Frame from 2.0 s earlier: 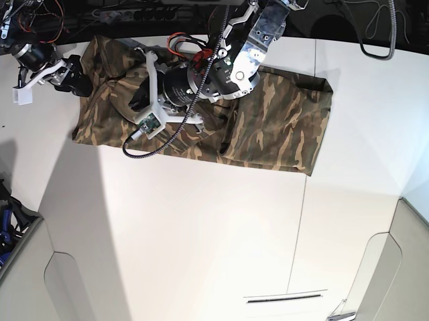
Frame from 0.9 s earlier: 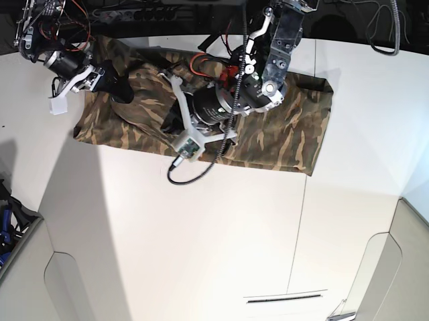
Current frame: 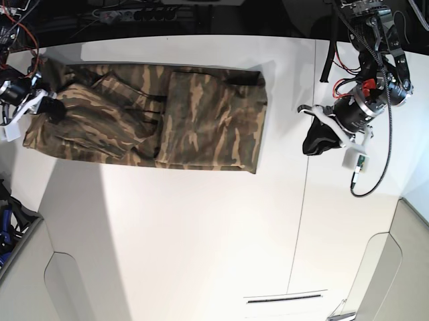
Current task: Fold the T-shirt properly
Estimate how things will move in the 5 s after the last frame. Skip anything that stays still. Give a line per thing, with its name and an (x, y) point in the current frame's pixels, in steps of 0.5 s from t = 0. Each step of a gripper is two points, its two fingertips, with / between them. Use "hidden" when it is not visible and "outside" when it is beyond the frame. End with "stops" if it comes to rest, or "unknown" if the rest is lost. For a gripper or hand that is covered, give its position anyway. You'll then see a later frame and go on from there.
camouflage T-shirt: (151, 116) (113, 137) (129, 141) (174, 134) (183, 131) (185, 131) (186, 131) (188, 130) stops
robot's left gripper: (302, 155)/(298, 153) (303, 129)/(299, 127) (303, 128)/(299, 127) (301, 124)/(297, 122) (300, 119)/(296, 117) (316, 125)/(303, 120) (349, 123)/(337, 119) (337, 123)/(328, 119) (246, 106)/(237, 96) (175, 96)/(165, 85) (201, 84)/(192, 75)
robot's right gripper: (63, 117)/(61, 117) (21, 166)/(19, 166) (88, 170)/(86, 172) (180, 132)/(178, 134) (214, 122)/(198, 143) (244, 103)/(233, 129) (279, 94)/(269, 122) (214, 183)/(214, 183) (136, 215)/(136, 215) (151, 188)/(150, 188) (152, 181)/(152, 181)

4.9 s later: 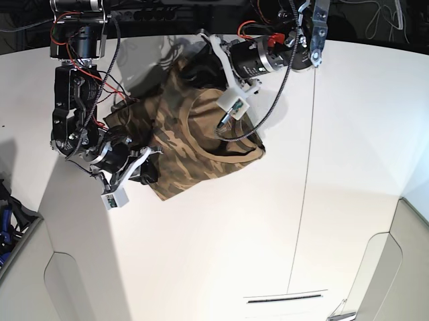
camouflage T-shirt: (186, 130) (202, 128) (217, 125) (225, 123) (225, 123) (229, 122) (226, 119) stops
robot's left gripper: (188, 84)/(179, 75) (225, 87)/(216, 78) (269, 123)/(258, 116) (284, 144)/(273, 139) (301, 123)/(291, 119) (300, 121)/(290, 119) (276, 150)/(266, 148) (269, 165)/(259, 161) (279, 174)/(268, 170) (287, 159)/(277, 156) (284, 147)/(274, 144)
robot's right gripper: (152, 181)/(152, 181) (153, 176)/(153, 176) (171, 146)/(171, 146) (175, 132)/(175, 132) (159, 170)/(159, 170) (171, 143)/(171, 143) (182, 112)/(181, 112) (185, 98)/(185, 98) (173, 119)/(173, 119) (169, 168)/(169, 168) (185, 166)/(185, 166)

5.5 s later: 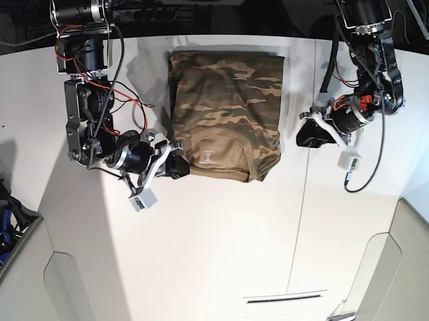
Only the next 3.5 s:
robot's left gripper: (303, 147)/(293, 144) (341, 116)/(333, 116) (349, 67)/(341, 67) (336, 13)/(329, 14) outside outside outside outside
robot's right gripper: (185, 172)/(185, 172) (169, 158)/(169, 158) (137, 101)/(137, 101) (121, 36)/(121, 36) outside outside outside outside

